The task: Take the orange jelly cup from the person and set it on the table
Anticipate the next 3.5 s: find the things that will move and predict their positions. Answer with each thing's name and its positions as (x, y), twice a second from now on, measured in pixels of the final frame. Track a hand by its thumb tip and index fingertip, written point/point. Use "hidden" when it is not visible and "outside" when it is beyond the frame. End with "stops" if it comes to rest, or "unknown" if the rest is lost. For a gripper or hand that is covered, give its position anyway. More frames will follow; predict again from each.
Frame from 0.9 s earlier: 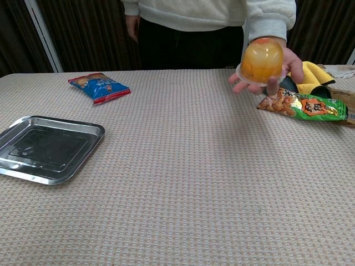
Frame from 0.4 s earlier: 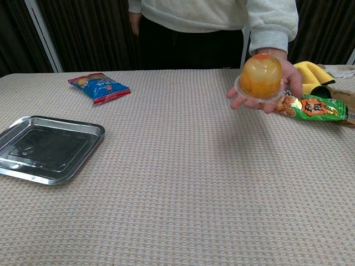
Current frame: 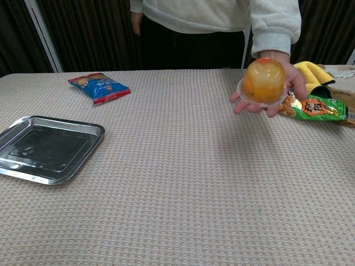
orange jelly cup: (263, 82) (261, 85) (257, 82) (254, 79) (264, 73) (327, 74) (343, 127) (323, 160)
human hand on the right: (302, 100)/(271, 116) (300, 104)/(267, 119) (299, 104)/(263, 117) (299, 106)/(258, 116) (297, 107)/(253, 115) (301, 108)/(258, 119) (301, 107)/(258, 119) (306, 104)/(262, 115)
robot hand: outside (336, 73)/(322, 17) (285, 88)/(272, 39) (254, 94)/(243, 55) (263, 79)/(259, 51) (333, 81)/(337, 46) (350, 136)/(340, 103) (343, 121)/(346, 102)

